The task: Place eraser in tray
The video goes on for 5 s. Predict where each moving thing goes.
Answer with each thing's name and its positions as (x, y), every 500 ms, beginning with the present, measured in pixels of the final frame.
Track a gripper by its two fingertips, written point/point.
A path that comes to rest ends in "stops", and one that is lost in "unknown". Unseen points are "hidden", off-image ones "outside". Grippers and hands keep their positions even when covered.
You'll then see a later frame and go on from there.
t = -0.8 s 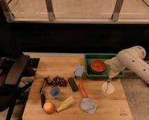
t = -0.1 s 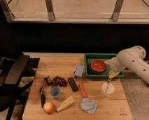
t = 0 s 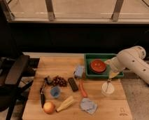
robot's right gripper: (110, 77)/(105, 63) (110, 77)/(105, 63) (110, 77)/(105, 63) (109, 74)/(102, 60) (96, 72)/(86, 60) (87, 75)/(74, 66) (86, 75)/(72, 68) (79, 79)/(65, 77) (79, 84)/(66, 82) (79, 85)/(66, 82) (78, 86)/(65, 83)

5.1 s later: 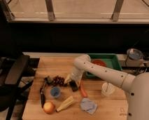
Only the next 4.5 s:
black eraser: (73, 85) (71, 85) (71, 81) (75, 72) (88, 69) (101, 69) (106, 69) (108, 68) (111, 67) (112, 67)
robot's right gripper: (78, 86)/(65, 83) (73, 88)/(68, 87) (71, 82)/(70, 82) (73, 71)/(72, 70) (87, 67)/(86, 66) (102, 69)/(102, 68) (106, 70)/(105, 69) (109, 70)/(108, 67) (112, 72)/(109, 60) (112, 75)/(109, 60)

